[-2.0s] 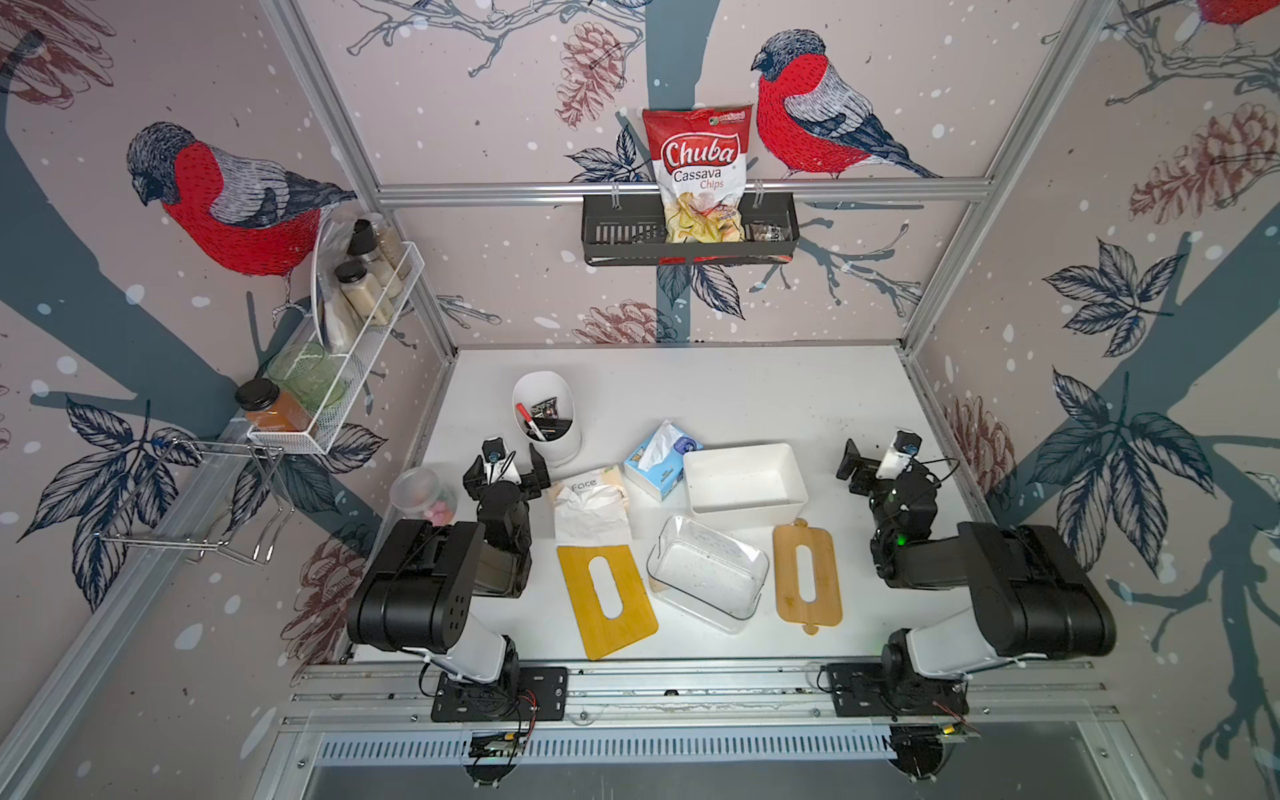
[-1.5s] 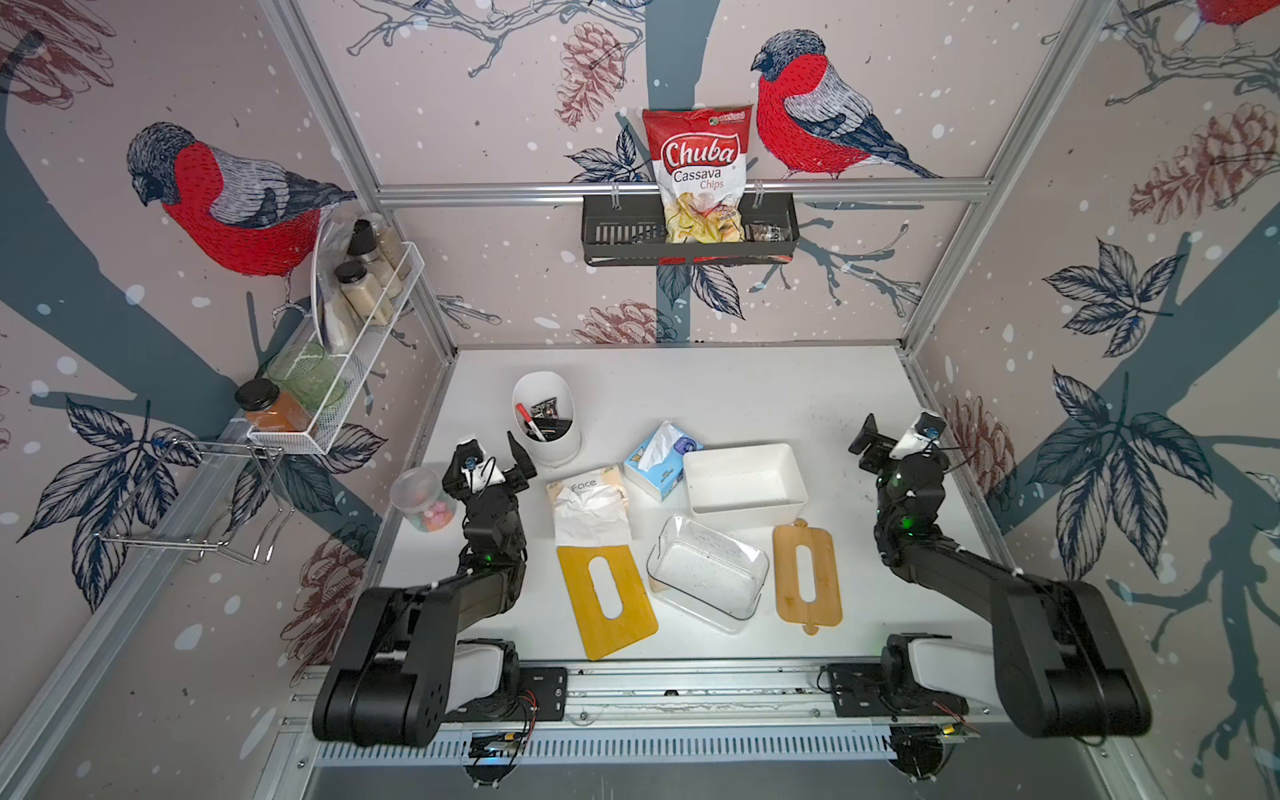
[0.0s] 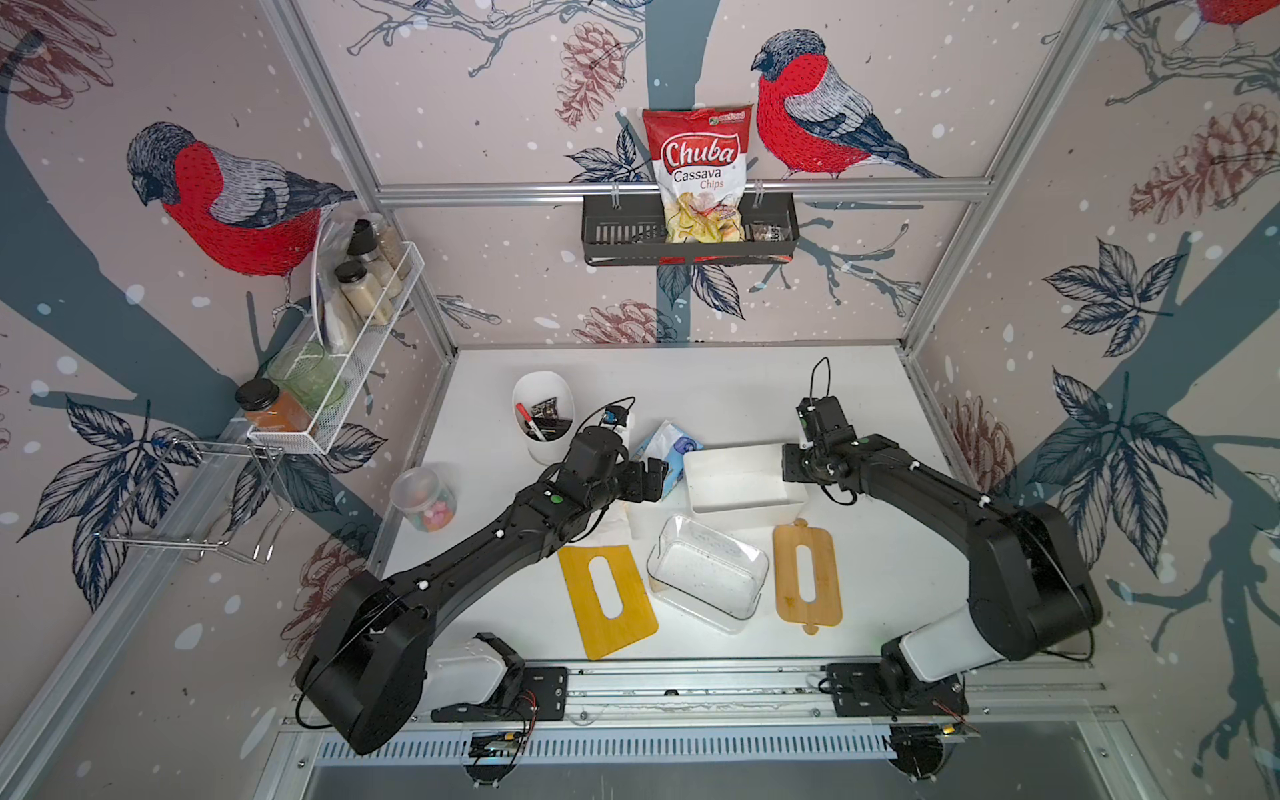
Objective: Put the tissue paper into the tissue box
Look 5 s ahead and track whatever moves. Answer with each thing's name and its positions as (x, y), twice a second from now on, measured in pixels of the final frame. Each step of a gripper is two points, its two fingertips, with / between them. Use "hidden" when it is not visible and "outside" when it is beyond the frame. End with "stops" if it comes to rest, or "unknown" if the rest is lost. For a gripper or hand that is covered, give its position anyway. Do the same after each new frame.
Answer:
white rectangular box: (744, 484) (760, 459) (777, 435) stops
clear plastic tissue box: (706, 572) (706, 572) (706, 572) (707, 558) (708, 521) (705, 499) stops
blue tissue pack: (666, 460) (667, 460) (668, 460) (668, 460) (668, 458) (657, 443) (646, 430) stops
robot's left gripper: (622, 459)/(666, 466) (629, 464)/(672, 472) (651, 487)/(686, 498) (661, 531)/(677, 538) (673, 502)/(675, 502) (645, 452)/(647, 451) (659, 474)/(670, 474) (611, 466)/(635, 463) (587, 450)/(616, 442) (604, 436)/(629, 433) (620, 435)/(622, 435)
robot's right gripper: (783, 464)/(807, 465) (802, 441)/(812, 443) (817, 409)/(836, 416) (815, 412)/(842, 420) (813, 416)/(842, 425) (807, 415)/(837, 423) (801, 418)/(833, 425) (774, 411)/(811, 411) (714, 429)/(747, 422) stops

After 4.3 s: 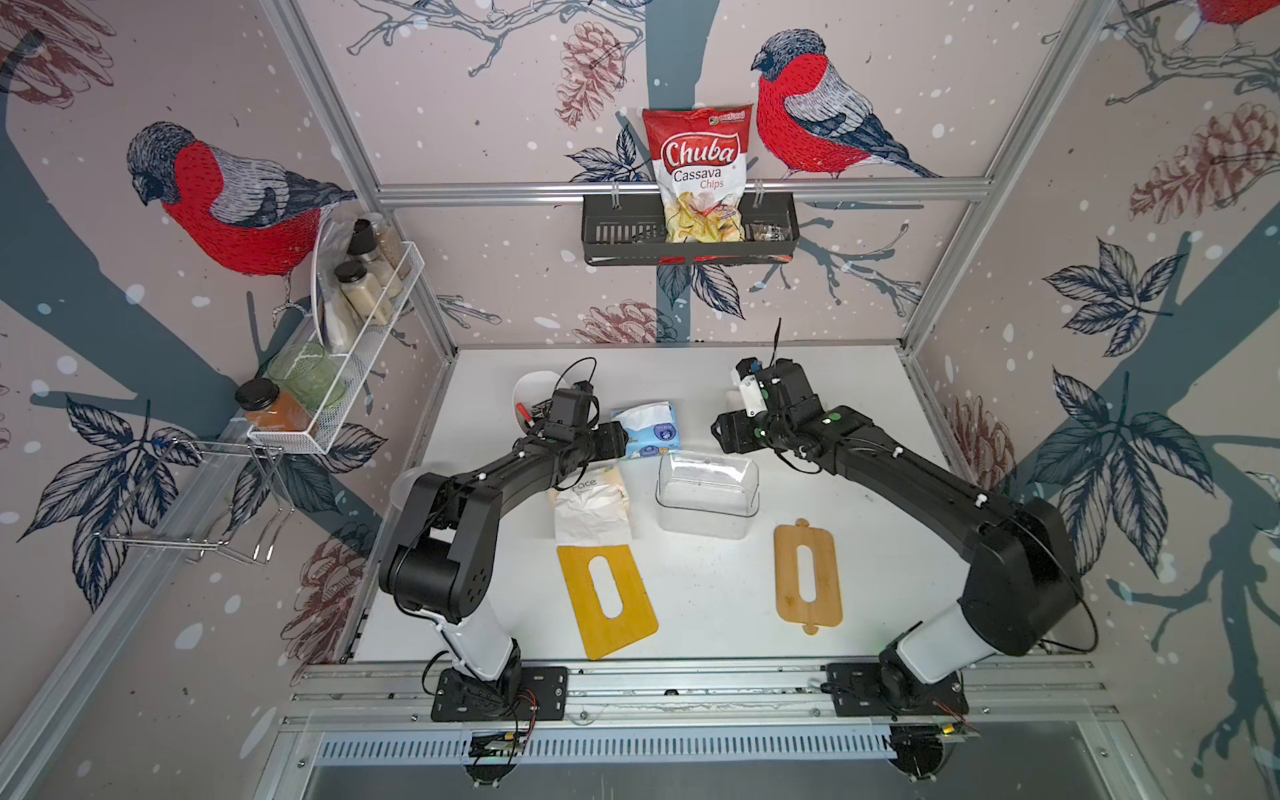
blue tissue pack: (644, 430) (644, 430) (649, 425) (667, 422) (698, 451) (708, 480) (705, 488) stops
robot's left gripper: (600, 441)/(627, 437) (614, 438)/(628, 437) (621, 437)/(622, 436) (619, 407)/(620, 407) (669, 455)/(670, 455) (673, 479)/(674, 479) (676, 491)/(677, 491) (677, 489)/(683, 489) (668, 478)/(680, 478) (627, 456)/(650, 456) (627, 452)/(655, 454)
robot's right gripper: (712, 430)/(746, 422) (713, 437)/(747, 429) (713, 439)/(747, 432) (755, 402)/(790, 402) (801, 388)/(838, 394) (799, 396)/(837, 403) (793, 408)/(831, 413) (790, 413)/(828, 418) (787, 416)/(825, 421) (772, 474)/(813, 477) (772, 540)/(814, 547)

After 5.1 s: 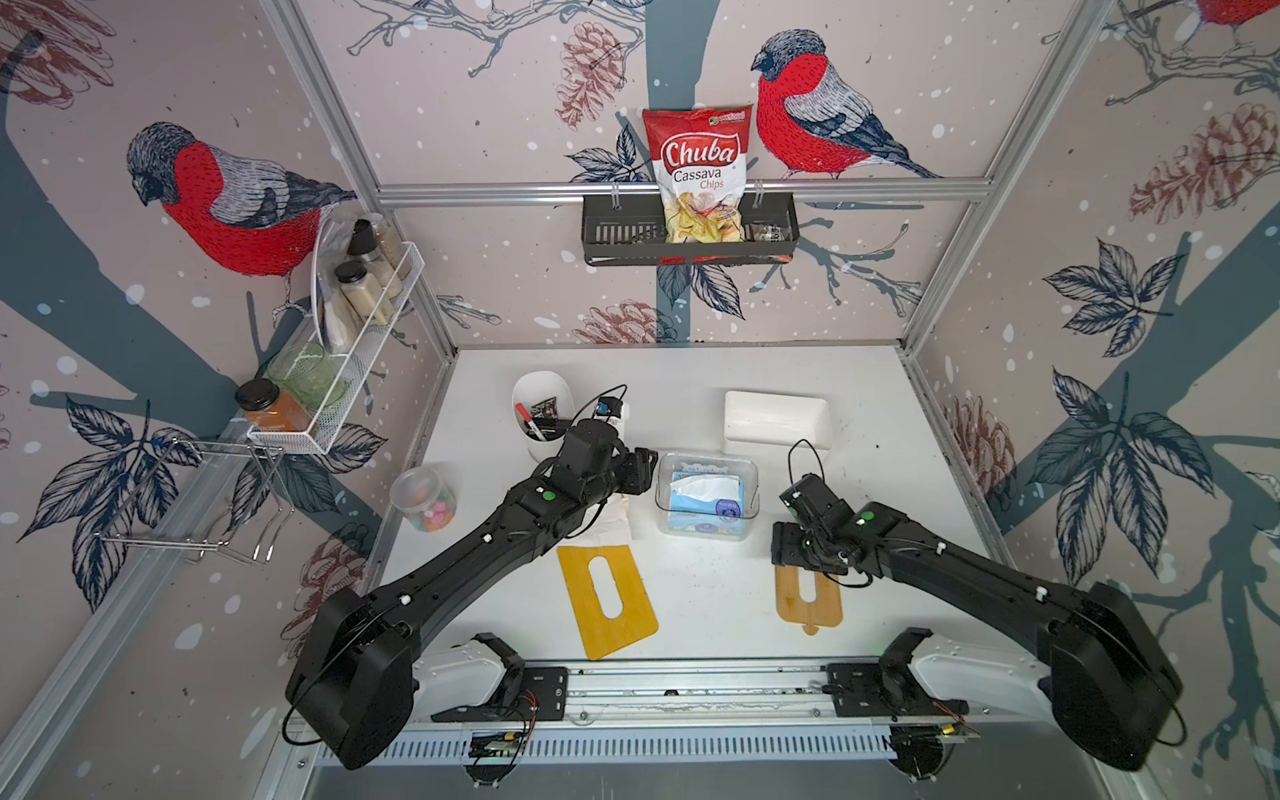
slotted wooden lid: (806, 576) (807, 576) (811, 574) (821, 530) (774, 474) (718, 460) (697, 451) (658, 426) (650, 416) (672, 416) (706, 425)
robot's left gripper: (628, 453)/(656, 455) (632, 456)/(659, 458) (632, 457)/(660, 459) (636, 447)/(668, 448) (676, 417)/(701, 419) (697, 428)/(710, 427) (687, 430)/(689, 430) (630, 418)/(631, 417) (617, 408)/(617, 406) (619, 413)/(619, 411) (617, 450)/(630, 440)
robot's right gripper: (773, 548)/(814, 555) (771, 566)/(809, 570) (776, 559)/(798, 561) (794, 509)/(815, 514) (749, 460)/(768, 455) (694, 461)/(710, 449) (695, 462)/(726, 441) (733, 433)/(758, 437) (694, 427)/(699, 434) (692, 418)/(692, 420) (743, 427)/(744, 429)

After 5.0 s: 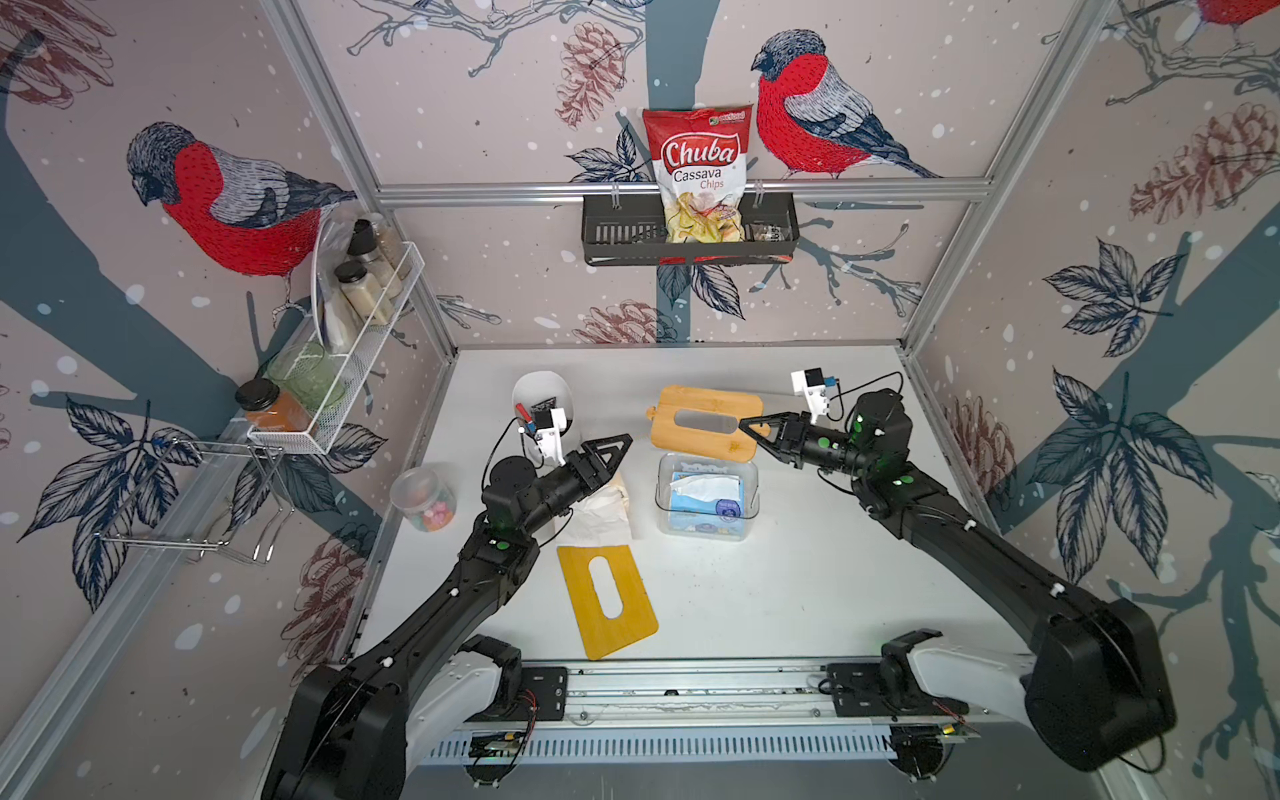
slotted wooden lid: (706, 422) (705, 463) (706, 480) (707, 481) (710, 484) (710, 482) (708, 484) (708, 484) (718, 486) stops
robot's left gripper: (618, 448)/(629, 438) (620, 472)/(645, 465) (634, 473)/(661, 468) (637, 476)/(665, 470) (640, 479)/(668, 473) (642, 483)/(670, 477) (649, 487)/(678, 481) (659, 485)/(685, 477) stops
robot's right gripper: (741, 424)/(741, 426) (739, 471)/(741, 473) (736, 475)/(737, 477) (740, 477)/(741, 480) (741, 480)/(745, 487) (740, 478)/(744, 484) (739, 478)/(742, 482) (738, 478)/(741, 483) (743, 473)/(750, 482) (752, 472)/(762, 482) (765, 469)/(779, 479)

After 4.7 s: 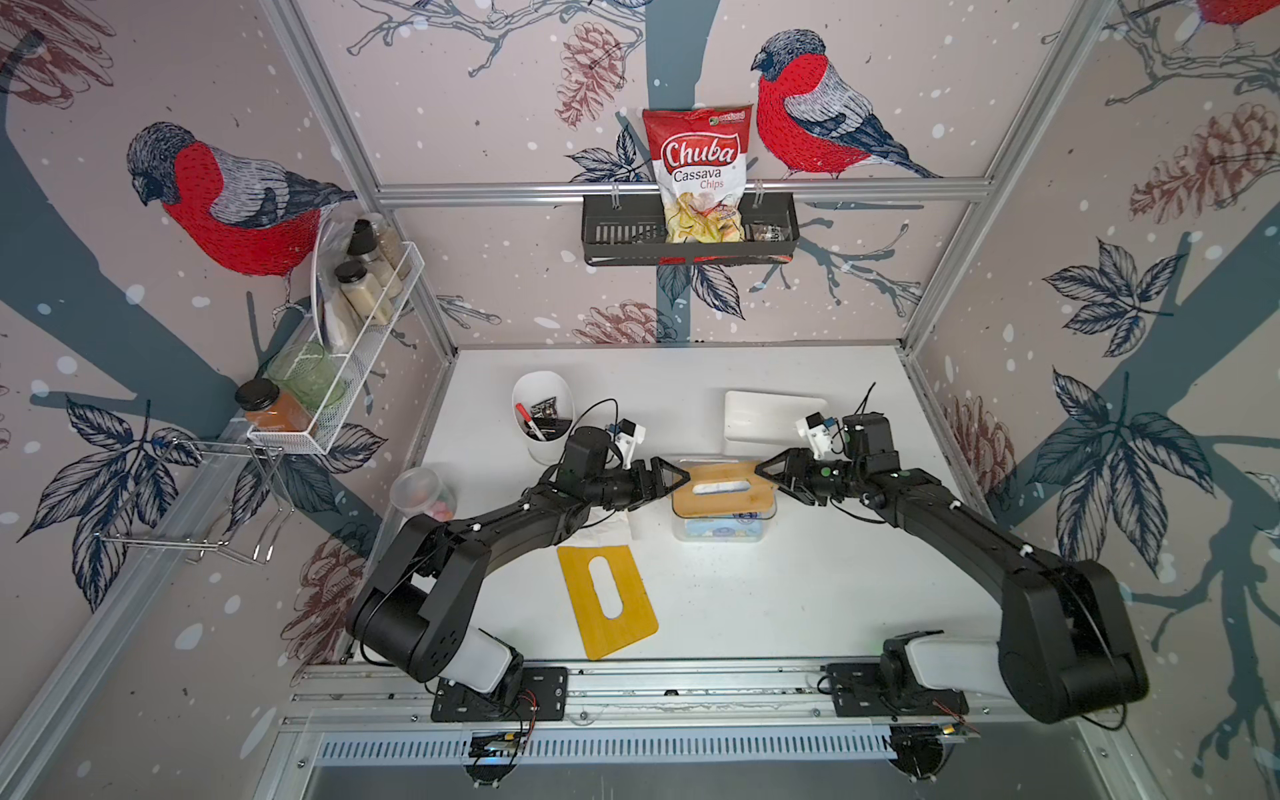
robot's right gripper: (757, 470)/(769, 480) (766, 470)/(781, 479) (761, 473)/(776, 482) (765, 469)/(785, 479) (781, 469)/(807, 477) (763, 482)/(792, 489) (761, 484)/(789, 491) (759, 486)/(787, 493) (753, 490)/(781, 496) (759, 479)/(792, 489) (767, 483)/(802, 491)

